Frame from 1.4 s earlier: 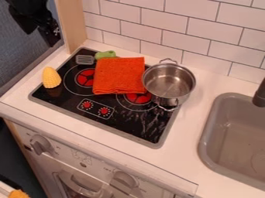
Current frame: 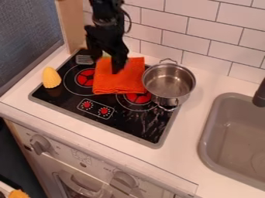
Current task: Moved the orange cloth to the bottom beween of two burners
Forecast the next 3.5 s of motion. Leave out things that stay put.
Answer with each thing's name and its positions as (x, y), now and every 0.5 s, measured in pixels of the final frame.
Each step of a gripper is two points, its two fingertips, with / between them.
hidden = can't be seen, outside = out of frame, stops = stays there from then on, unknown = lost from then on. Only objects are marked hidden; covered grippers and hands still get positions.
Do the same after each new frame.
orange cloth: (119, 76) (119, 76) (116, 79) (101, 92) (88, 104) (81, 110) stops
black robot gripper: (95, 61)/(115, 74) (100, 71)/(120, 83) (96, 77)/(117, 86) (80, 91)/(101, 102) (64, 105)/(87, 117) (54, 113)/(77, 126) (49, 86)/(75, 101) (46, 69)/(73, 83)

